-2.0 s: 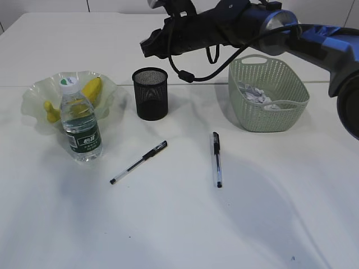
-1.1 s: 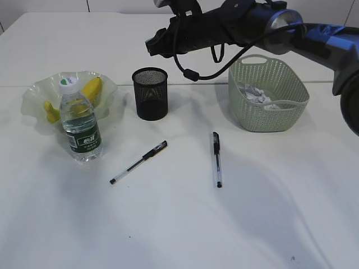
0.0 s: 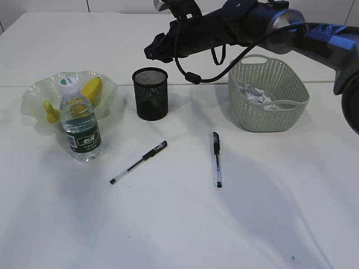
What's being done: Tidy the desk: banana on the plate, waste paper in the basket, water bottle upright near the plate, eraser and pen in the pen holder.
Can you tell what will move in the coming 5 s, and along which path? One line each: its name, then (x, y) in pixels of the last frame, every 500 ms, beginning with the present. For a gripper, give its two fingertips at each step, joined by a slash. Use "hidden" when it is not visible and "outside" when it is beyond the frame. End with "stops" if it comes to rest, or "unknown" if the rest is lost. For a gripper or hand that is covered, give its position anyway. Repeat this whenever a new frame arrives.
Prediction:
robot's right gripper: (146, 56)/(156, 51) (148, 67)/(156, 61) (177, 58)/(185, 53) (206, 82)/(216, 79) (207, 81)/(219, 81) (208, 81)/(219, 81) (212, 84)/(232, 85) (209, 117)/(229, 119) (211, 126)/(232, 129) (213, 126)/(234, 128) (214, 131)/(234, 133)

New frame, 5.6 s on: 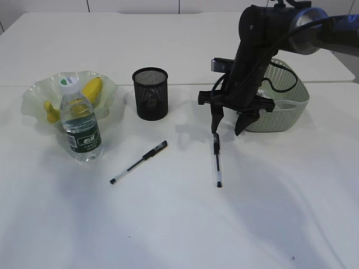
robot's right gripper: (214, 131)/(234, 132) (210, 133)/(230, 135) (209, 140)/(229, 142) stops

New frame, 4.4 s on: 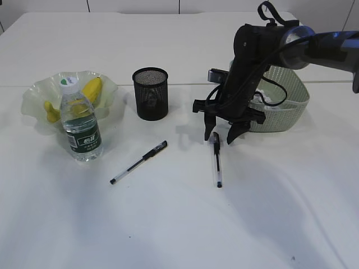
robot's right gripper: (207, 139)/(226, 141) (207, 138)/(227, 141) (209, 138)/(229, 141) (209, 138)/(229, 140) (205, 136)/(224, 139) (206, 135)/(225, 138) (208, 135)/(228, 137) (209, 133)/(228, 135) (209, 132)/(228, 134) (209, 130)/(228, 132) (209, 128)/(228, 130)

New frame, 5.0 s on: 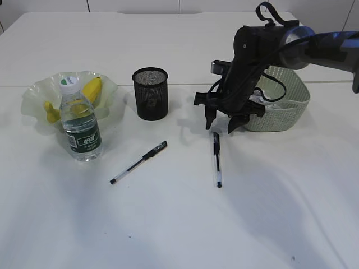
clear pen with black cap: (217, 159) (217, 159) (217, 159) (217, 159) (217, 159) (217, 159) (217, 159) (217, 159) (217, 156) (215, 146) (211, 127)
robot's right gripper: (208, 128)/(227, 130) (208, 134)/(227, 137) (207, 127)/(224, 130) (209, 132)/(227, 135) (210, 139)/(228, 141) (208, 143)/(226, 145) (211, 147)/(224, 148) (210, 147)/(222, 148) (215, 147)/(219, 147) (215, 145)/(219, 145) (206, 113)/(209, 112)

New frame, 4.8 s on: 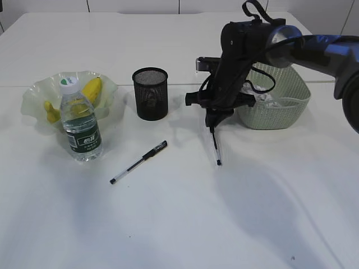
clear pen with black cap: (214, 139) (204, 102) (193, 66) (187, 43) (166, 28) (157, 24) (148, 20) (141, 16) hidden hidden hidden
robot's right gripper: (209, 124)/(212, 124) (200, 88)/(203, 88) (189, 47)/(192, 47) (182, 23)/(185, 23) (160, 4)/(163, 4) (148, 6)/(151, 5) outside outside outside outside outside

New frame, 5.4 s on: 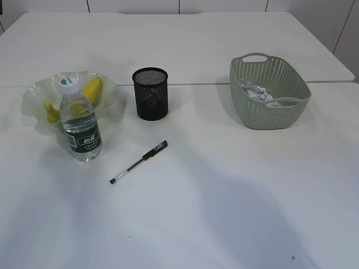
clear pen with black cap: hidden hidden hidden (169, 27) (164, 31) (158, 37) (154, 42) (153, 49) (153, 55) (153, 64) (153, 71)
robot's left gripper: outside outside outside outside outside outside/(2, 13) stops
robot's right gripper: outside outside outside outside (155, 12)/(158, 11) (153, 32)/(156, 31) (149, 36)/(153, 35) (149, 47)/(152, 46) (150, 48)/(153, 47) (150, 48)/(154, 47) (149, 60)/(155, 58)

